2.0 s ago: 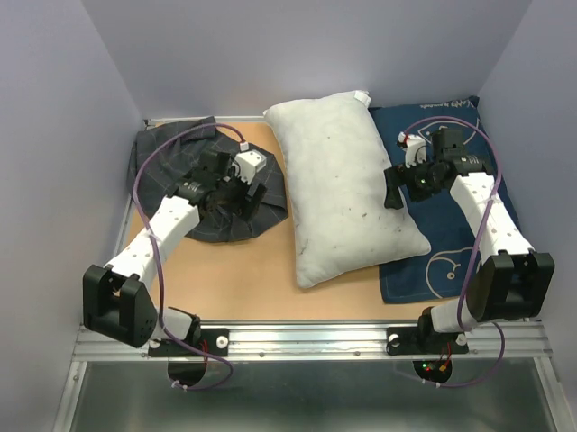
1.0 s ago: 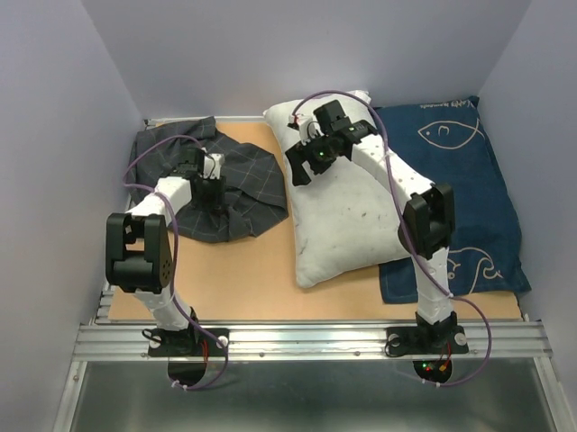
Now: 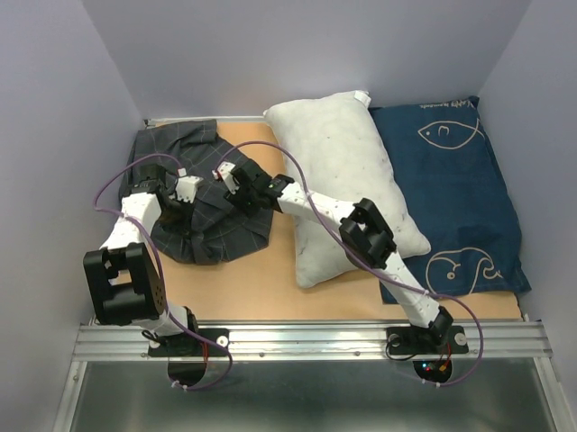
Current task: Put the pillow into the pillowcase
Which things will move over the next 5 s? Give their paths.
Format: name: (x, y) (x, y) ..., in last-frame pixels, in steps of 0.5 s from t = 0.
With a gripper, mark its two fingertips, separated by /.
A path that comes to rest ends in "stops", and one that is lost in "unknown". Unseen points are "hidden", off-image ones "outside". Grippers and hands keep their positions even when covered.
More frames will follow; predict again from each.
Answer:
white pillow: (341, 189) (341, 189) (341, 189) (341, 189) (341, 189) (341, 189) (341, 189) (341, 189) (344, 185) (379, 159) (403, 154)
left gripper: (188, 235)/(183, 234) (187, 237)/(182, 236) (187, 239)/(182, 238) (186, 240)/(181, 239) (185, 241)/(180, 240) (187, 219)/(167, 212) (214, 180)/(189, 172) (259, 169)/(237, 163) (258, 160)/(234, 153) (248, 156)/(223, 151) (246, 159)/(221, 154)
right gripper: (240, 211)/(253, 206) (236, 207)/(249, 205) (229, 214)/(240, 213) (247, 195)/(251, 193) (252, 178)/(255, 176) (253, 168)/(269, 164) (340, 127)/(363, 123) (352, 145)/(376, 148) (359, 150)/(365, 152) (380, 113)/(384, 116) (420, 106)/(423, 110)

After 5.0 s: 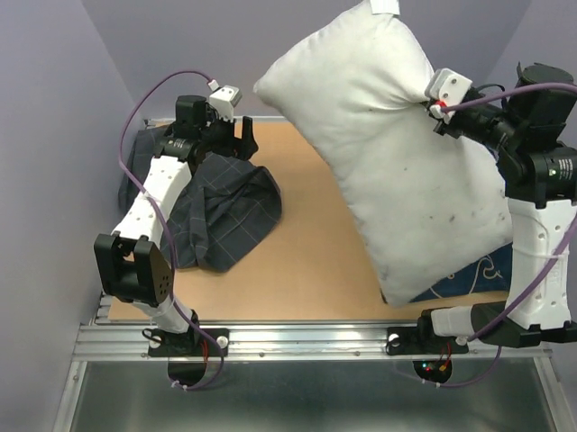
white pillow: (405, 154) (418, 175) (405, 186) (399, 173) (401, 176) (401, 177) (402, 179) (402, 187) (397, 187) (387, 180) (367, 167)
dark grey checked pillowcase: (198, 195) (198, 195) (198, 195) (198, 195) (198, 195) (198, 194) (198, 192) (207, 180) stops
blue fish-print cushion: (446, 201) (446, 201) (446, 201) (446, 201) (446, 201) (447, 201) (447, 202) (447, 202) (446, 202) (443, 203) (432, 207)
left gripper: (246, 159)/(221, 154) (242, 162)/(216, 157) (230, 166)/(204, 161) (217, 177)/(192, 172) (215, 187)/(190, 182) (233, 185)/(216, 181) (270, 173)/(264, 171) (282, 148)/(270, 143) (246, 143)/(223, 135) (239, 172)/(220, 167) (231, 170)/(212, 168)
right gripper: (423, 105)/(426, 110) (409, 170)/(411, 175) (388, 193)/(398, 201) (351, 172)/(373, 181) (324, 183)/(345, 188) (336, 188)/(349, 191) (352, 181)/(358, 183) (352, 193)/(357, 194) (330, 198)/(335, 198) (323, 178)/(328, 179) (320, 142)/(325, 144)

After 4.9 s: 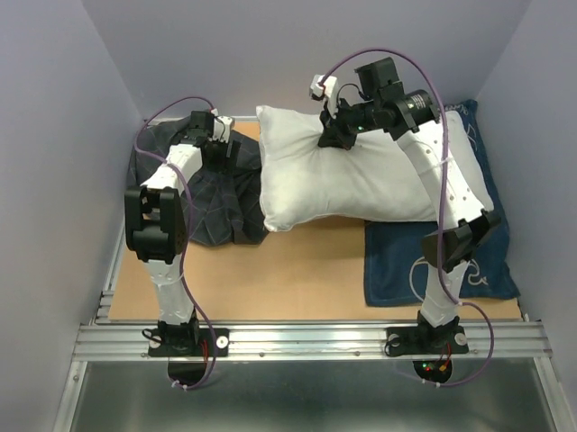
white pillow: (370, 168) (359, 163) (393, 145) (409, 105) (360, 181) (353, 203) (351, 224) (349, 225) (347, 222) (352, 209) (342, 210)
blue fish-print cushion: (435, 206) (425, 208) (435, 206) (438, 206) (448, 206) stops
left gripper: (231, 170)/(212, 167) (233, 171)/(214, 168) (230, 166)/(210, 164) (228, 166)/(208, 164) (224, 174)/(203, 172) (231, 166)/(209, 163) (230, 170)/(220, 169) (223, 177)/(216, 175) (214, 184)/(209, 182) (205, 208)/(201, 204) (222, 206)/(213, 203)
right gripper: (320, 144)/(325, 146) (319, 136)/(325, 139) (378, 112)/(382, 115) (413, 65)/(417, 69) (347, 147)/(351, 150) (343, 187)/(347, 190) (324, 219)/(328, 221) (310, 223)/(314, 223) (297, 219)/(301, 218) (310, 181)/(315, 181) (289, 187)/(294, 188)

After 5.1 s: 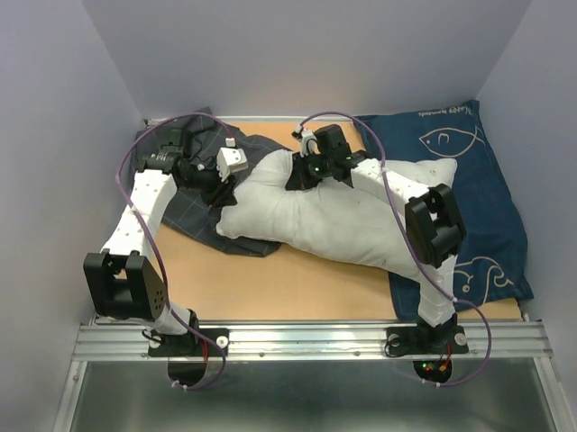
left gripper: (225, 206)/(215, 203) (216, 206)/(205, 203) (207, 205)/(196, 203) (213, 207)/(201, 205) (215, 213)/(210, 211) (251, 196)/(247, 195) (265, 183)/(254, 178) (263, 174)/(244, 163) (273, 153)/(257, 145) (280, 152)/(267, 146) (288, 152)/(279, 149)
right gripper: (287, 188)/(291, 189) (289, 185)/(294, 187) (292, 182)/(296, 184) (293, 181)/(298, 183) (296, 179)/(301, 181) (293, 181)/(298, 183) (306, 170)/(318, 170) (324, 154)/(347, 152) (315, 167)/(338, 163) (314, 171)/(331, 169) (314, 172)/(325, 171)

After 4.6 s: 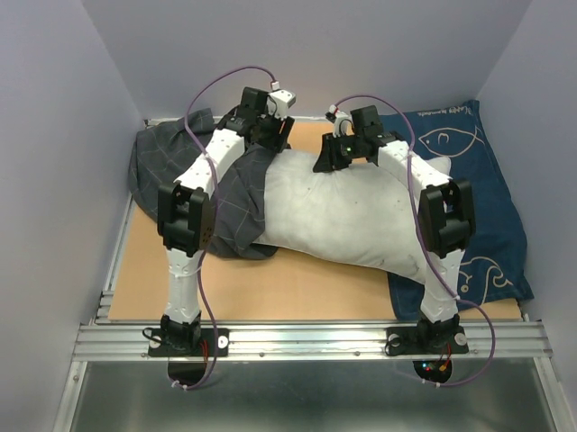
left gripper: (280, 152)/(270, 148) (291, 152)/(282, 149) (301, 152)/(295, 151) (286, 171)/(279, 167) (256, 203)/(242, 194) (228, 235)/(209, 220) (231, 252)/(215, 236) (250, 256)/(247, 237) (268, 243)/(268, 237) (286, 224)/(284, 219) (247, 211)/(235, 202)
right gripper: (315, 171)/(329, 170) (314, 172)/(324, 171) (312, 172)/(319, 172) (308, 177)/(318, 176) (302, 183)/(320, 180) (291, 196)/(314, 196) (270, 225)/(286, 239) (278, 217)/(287, 225) (282, 213)/(289, 218) (280, 199)/(288, 201) (284, 212)/(302, 210)

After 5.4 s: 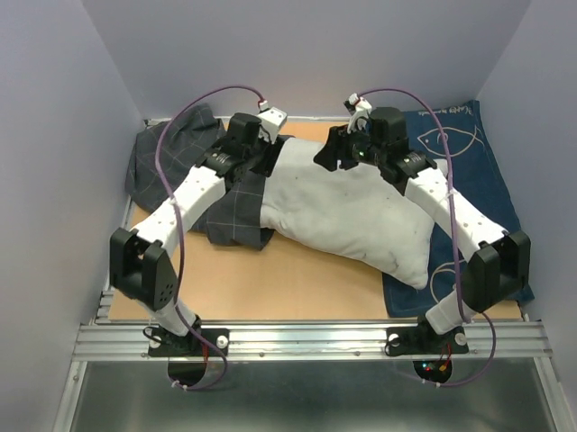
left gripper: (269, 175)/(257, 168) (270, 167)/(266, 166) (272, 165)/(267, 163) (278, 162)/(271, 158) (283, 162)/(269, 153) (288, 150)/(267, 138) (305, 137)/(285, 130) (315, 140)/(298, 138) (295, 153)/(278, 153) (208, 210)/(184, 199) (201, 245)/(178, 231)
right gripper: (322, 166)/(343, 169) (318, 184)/(335, 185) (316, 185)/(334, 187) (319, 184)/(337, 184) (331, 173)/(352, 171) (348, 159)/(371, 157) (348, 163)/(367, 162) (341, 161)/(356, 161) (331, 164)/(345, 164) (299, 203)/(323, 205) (271, 238)/(295, 254)

